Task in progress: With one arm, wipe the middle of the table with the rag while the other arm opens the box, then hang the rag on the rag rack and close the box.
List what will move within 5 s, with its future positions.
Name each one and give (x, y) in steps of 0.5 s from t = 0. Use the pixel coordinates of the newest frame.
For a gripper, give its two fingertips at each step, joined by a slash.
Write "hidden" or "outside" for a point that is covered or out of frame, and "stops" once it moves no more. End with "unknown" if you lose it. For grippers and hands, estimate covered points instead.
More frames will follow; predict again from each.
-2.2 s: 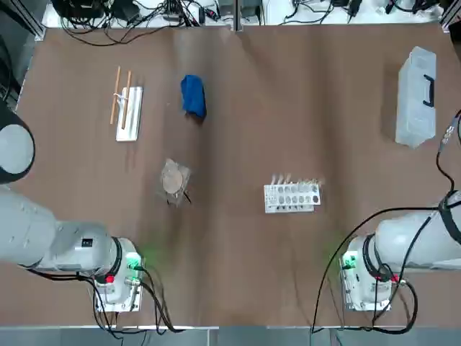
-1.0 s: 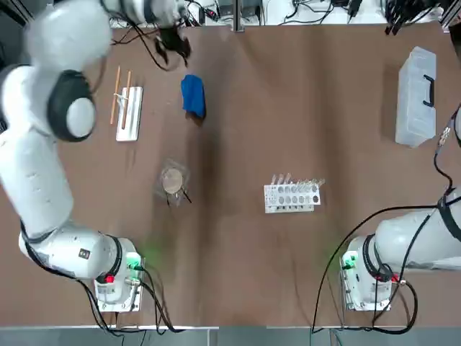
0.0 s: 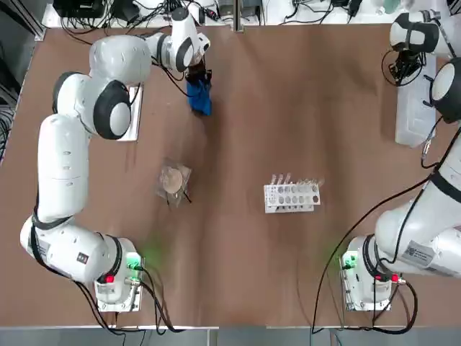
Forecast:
blue rag: (199, 96) (220, 80) (245, 62) (256, 63) (252, 82) (238, 100) (209, 100) (172, 78) (130, 81) (113, 82) (112, 81)
clear plastic box with hinged lid: (416, 97) (416, 97) (417, 97) (422, 97) (431, 99) stops
left gripper: (193, 86)/(207, 86) (216, 69)/(227, 65) (239, 50)/(248, 45) (251, 51)/(258, 44) (247, 71)/(255, 65) (234, 88)/(241, 83) (207, 86)/(215, 84) (171, 63)/(178, 61) (131, 67)/(138, 64) (114, 67)/(121, 64) (113, 66)/(120, 63)
right gripper: (395, 81)/(400, 84) (401, 84)/(405, 86) (408, 84)/(412, 85) (429, 84)/(433, 86) (452, 93)/(456, 95) (447, 93)/(452, 94) (439, 48)/(445, 48) (403, 12)/(412, 10) (390, 11)/(413, 11) (386, 13)/(413, 12) (386, 16)/(413, 14)

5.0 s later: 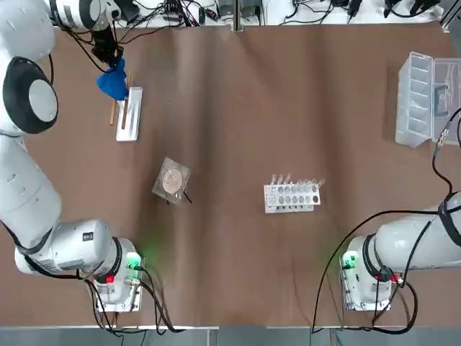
clear plastic box with hinged lid: (432, 99) (432, 99) (432, 99) (432, 99) (432, 99) (432, 99) (431, 98) (420, 96) stops
left gripper: (113, 66)/(120, 63) (113, 68)/(121, 67) (110, 70)/(125, 72) (103, 64)/(122, 63) outside outside outside outside outside outside outside
right gripper: (386, 16)/(413, 14) (400, 20)/(424, 20) outside outside outside outside outside (425, 77)/(427, 81) (420, 78)/(422, 81) (410, 56)/(417, 58) (400, 30)/(412, 30)

